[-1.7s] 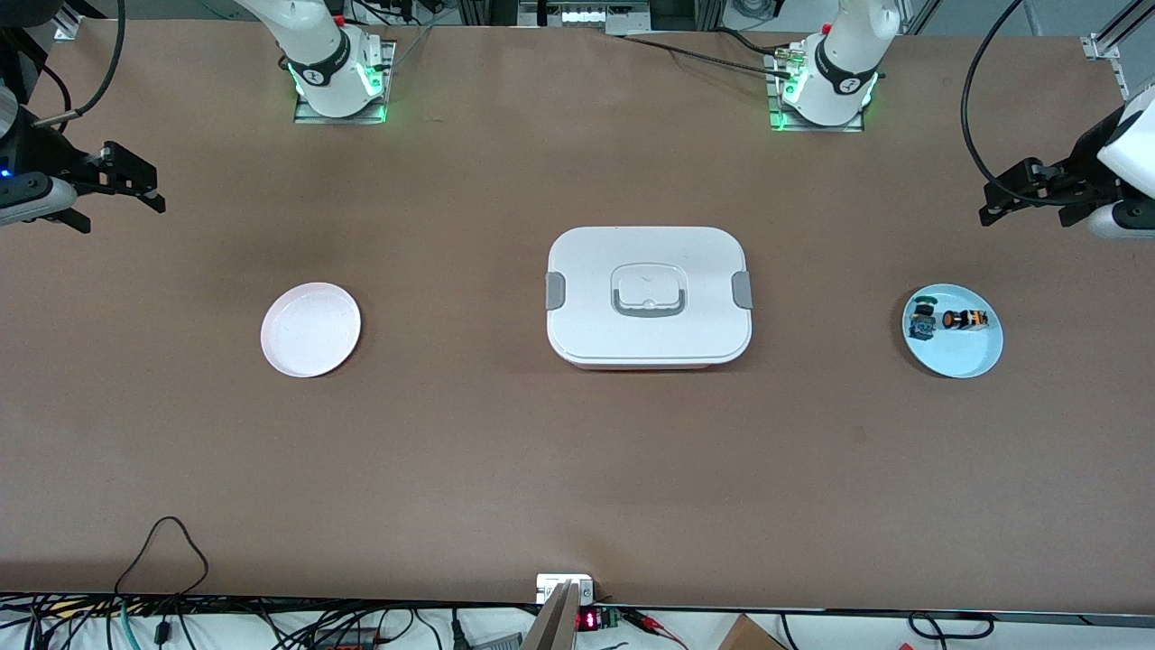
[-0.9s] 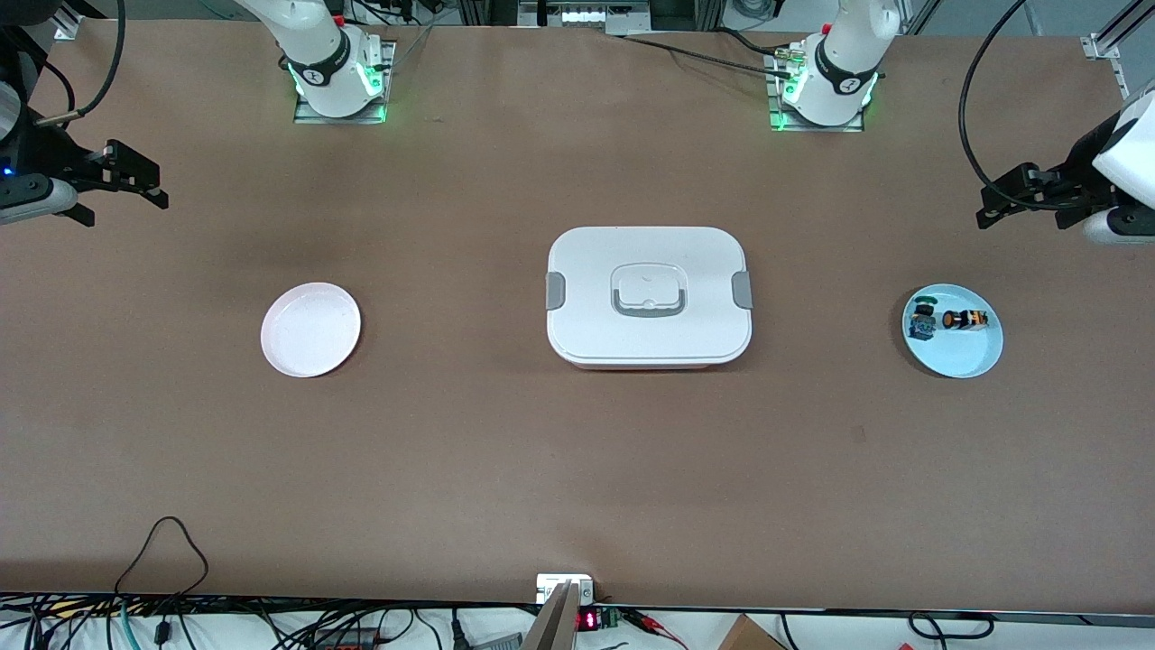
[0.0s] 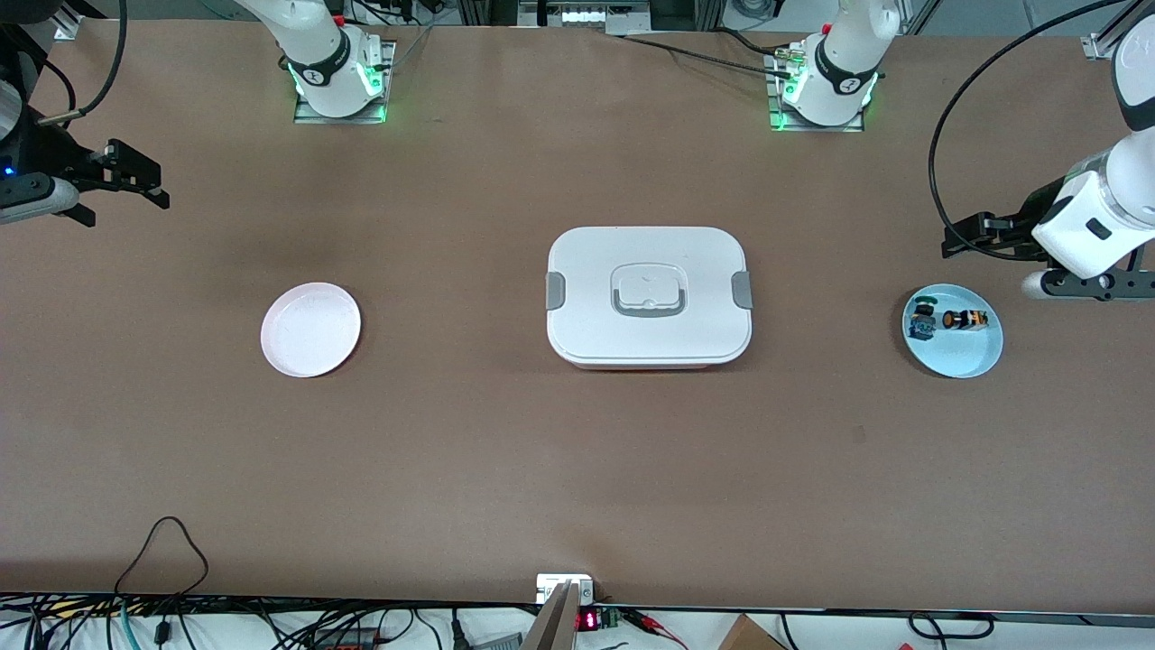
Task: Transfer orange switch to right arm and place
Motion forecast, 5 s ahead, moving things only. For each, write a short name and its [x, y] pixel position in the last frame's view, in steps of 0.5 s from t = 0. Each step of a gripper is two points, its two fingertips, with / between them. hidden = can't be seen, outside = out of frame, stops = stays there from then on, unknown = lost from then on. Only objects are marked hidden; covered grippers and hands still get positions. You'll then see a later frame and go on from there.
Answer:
robot's left gripper: [946, 251]/[1012, 253] [950, 254]/[1013, 251] [949, 259]/[1010, 256] [957, 282]/[1014, 281] [964, 296]/[1017, 295] [960, 307]/[1010, 308] [966, 315]/[1014, 318] [960, 328]/[1008, 332] [958, 323]/[1005, 327] [951, 326]/[997, 331] [944, 323]/[989, 328]
robot's right gripper: [96, 220]/[164, 204] [92, 225]/[160, 209] [69, 232]/[140, 222] [36, 234]/[109, 230] [21, 230]/[95, 227] stops

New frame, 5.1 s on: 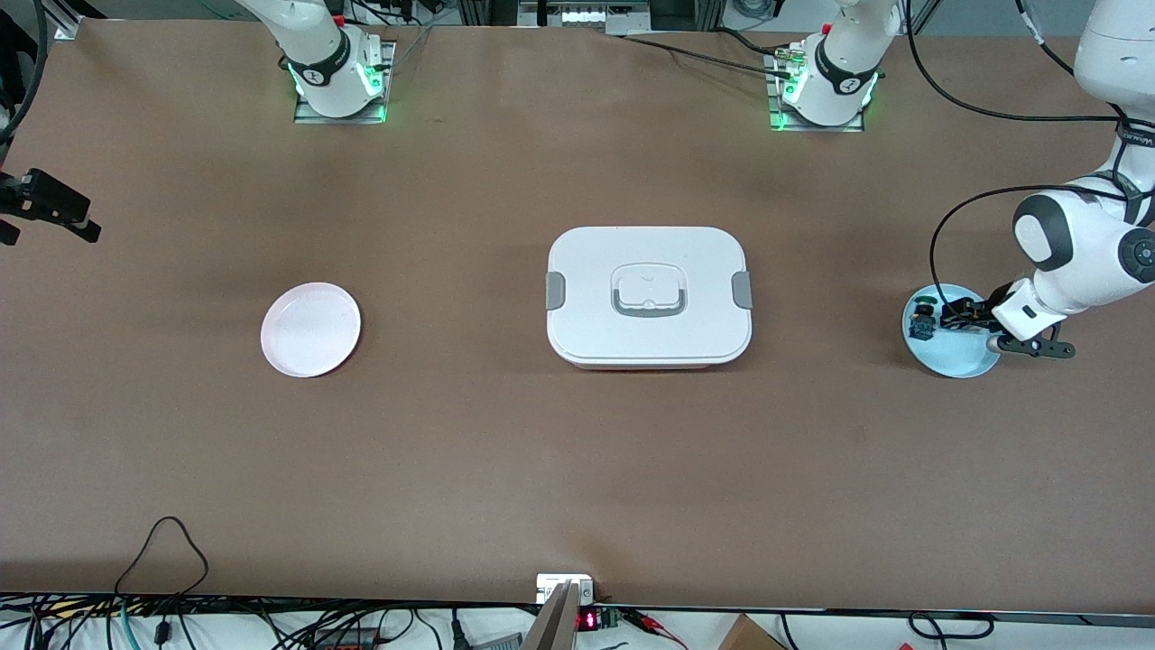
orange and black switch: [965, 320] [965, 320] [965, 320] [969, 320] [976, 321] [993, 325] [1002, 319] [977, 318] [934, 306] [875, 283] [807, 261]
robot's left gripper: [944, 323]/[989, 329] [943, 323]/[988, 328] [947, 325]/[982, 329] [945, 328]/[979, 333] [958, 328]/[994, 334] [979, 338]/[1018, 346] [989, 327]/[1032, 338] [947, 314]/[983, 334] [922, 293]/[949, 326] [857, 260]/[870, 304] [799, 236]/[796, 286]
robot's right gripper: [20, 238]/[94, 236] [19, 238]/[94, 236] [19, 238]/[94, 236] [17, 238]/[92, 236] [17, 237]/[92, 236] [16, 237]/[91, 236] [15, 237]/[90, 236] [11, 236]/[86, 235] [36, 229]/[108, 225] [70, 231]/[138, 219] [165, 211]/[213, 189]

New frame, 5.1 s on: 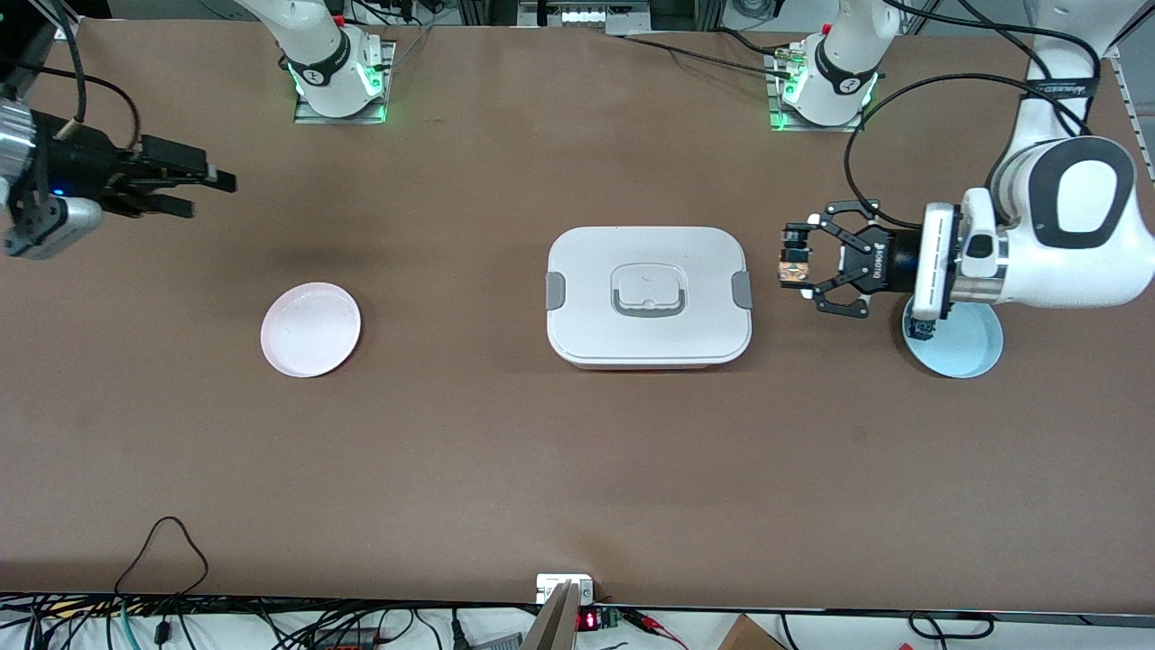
orange and black switch: [794, 256] [742, 249] [716, 242] [689, 235] [668, 229] [667, 229] [666, 228] [666, 227] [666, 227] [666, 227] [655, 233]
robot's left gripper: [786, 231]/[782, 282] [734, 219]/[726, 270] [691, 210]/[680, 259] [668, 200]/[656, 248] [666, 198]/[654, 247] [666, 199]/[653, 247] [664, 200]/[651, 248] [663, 200]/[651, 248] [663, 200]/[651, 248] [663, 200]/[651, 248] [672, 199]/[657, 264]
robot's right gripper: [190, 210]/[231, 187] [337, 224]/[340, 200] [490, 238]/[489, 224] [572, 245]/[580, 228] [598, 237]/[613, 218] [642, 231]/[660, 212] [656, 241]/[677, 223] [660, 243]/[676, 228] [672, 240]/[679, 234] [672, 241]/[679, 234] [660, 249]/[667, 242]

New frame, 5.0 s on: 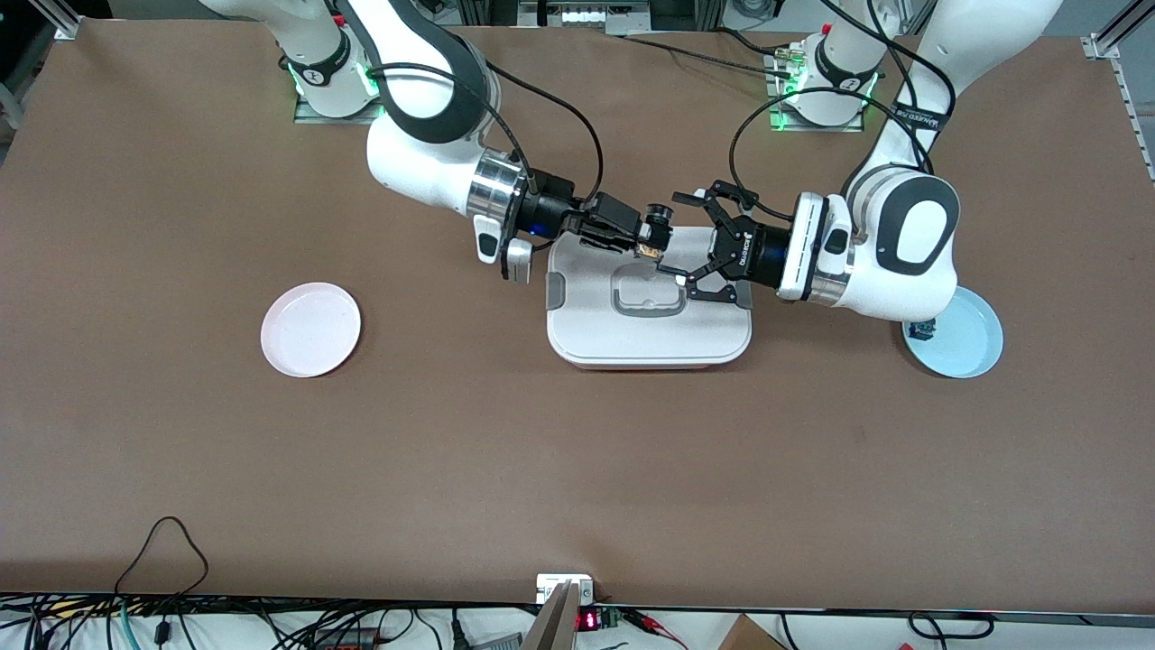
orange and black switch: [655, 233] [560, 249] [429, 246] [285, 218] [200, 214] [244, 258] [300, 296] [335, 318] [338, 324] [332, 328] [330, 330]
robot's left gripper: [672, 199]/[657, 264] [678, 202]/[664, 267] [738, 215]/[724, 278] [798, 232]/[788, 293] [838, 224]/[827, 283] [891, 220]/[894, 278] [927, 248]/[969, 287] [924, 260]/[987, 278] [922, 257]/[988, 268] [926, 256]/[991, 263] [951, 252]/[1021, 255]
robot's right gripper: [660, 249]/[666, 242] [583, 277]/[590, 270] [436, 258]/[441, 250] [270, 229]/[285, 221] [175, 228]/[200, 223] [231, 280]/[253, 275] [283, 316]/[302, 313] [320, 337]/[338, 334] [321, 338]/[338, 335] [288, 334]/[336, 328] [218, 261]/[280, 255]

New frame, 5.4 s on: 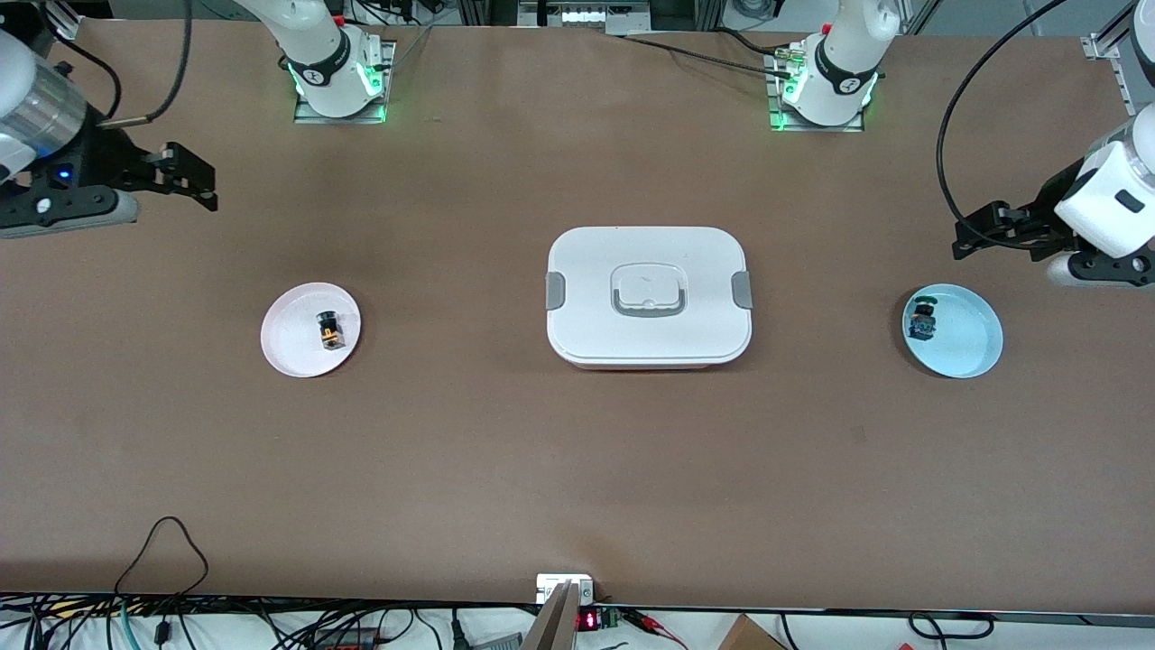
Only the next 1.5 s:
robot's left gripper: [956, 253]/[1027, 255] [986, 255]/[1057, 254] stops
robot's right gripper: [139, 215]/[212, 206] [122, 225]/[194, 215] [104, 226]/[176, 217] [115, 250]/[186, 241]

